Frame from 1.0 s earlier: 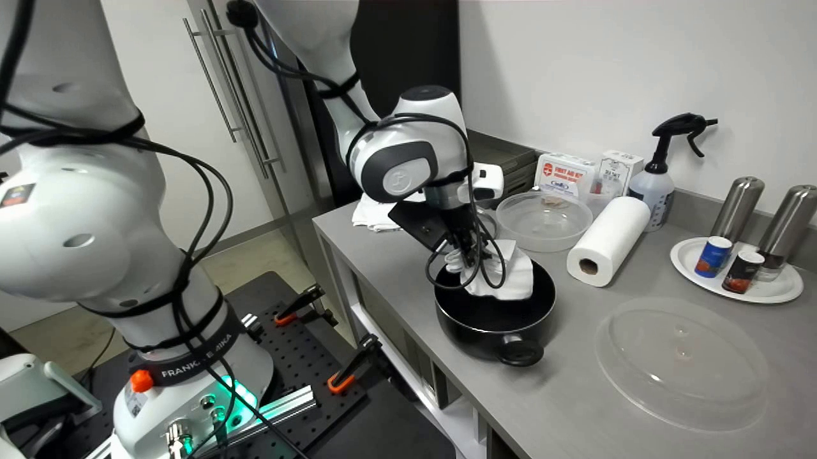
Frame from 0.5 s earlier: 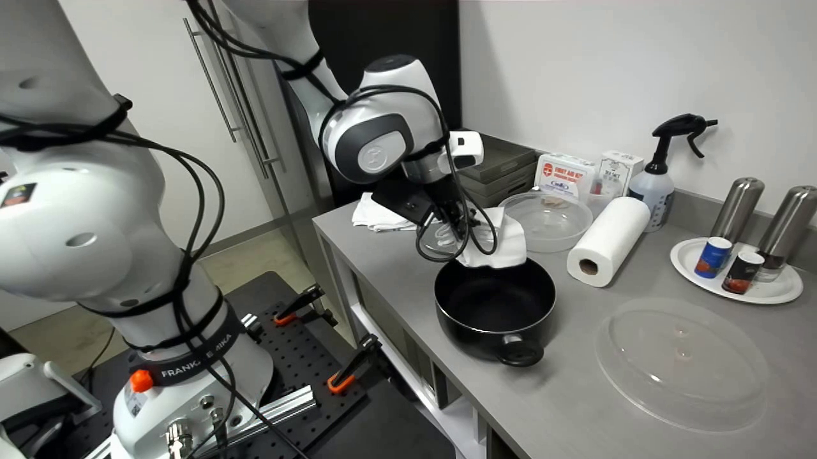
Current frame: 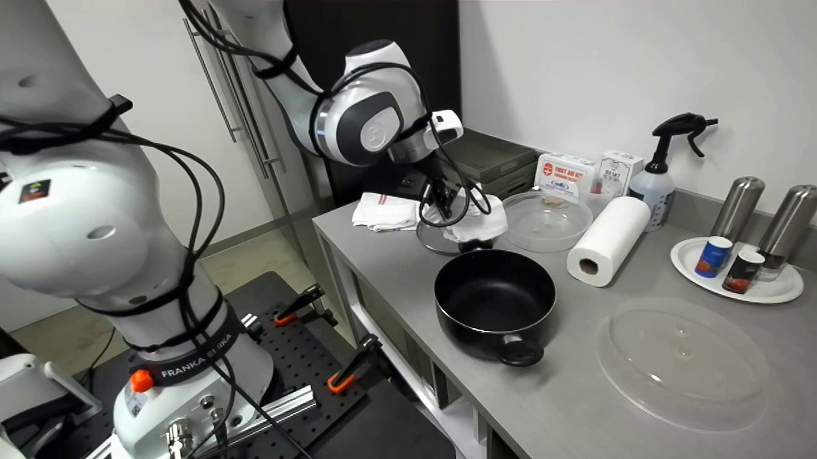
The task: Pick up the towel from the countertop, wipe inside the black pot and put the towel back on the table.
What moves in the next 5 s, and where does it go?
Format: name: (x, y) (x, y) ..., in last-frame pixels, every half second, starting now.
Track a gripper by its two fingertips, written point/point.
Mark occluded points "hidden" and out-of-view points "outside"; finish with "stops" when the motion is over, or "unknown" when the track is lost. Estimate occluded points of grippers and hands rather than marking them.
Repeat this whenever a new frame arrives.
white striped towel: (470, 218) (432, 211) (403, 216) (409, 239) (409, 258) (401, 258) stops
gripper: (447, 217)/(443, 216) (411, 209)/(407, 209) (385, 215)/(381, 215) (397, 237)/(393, 238) (395, 260)/(392, 260) (386, 264)/(383, 264) (392, 260)/(381, 259) (398, 255)/(373, 252) (399, 252)/(372, 248) (409, 239)/(382, 236) (415, 235)/(388, 230)

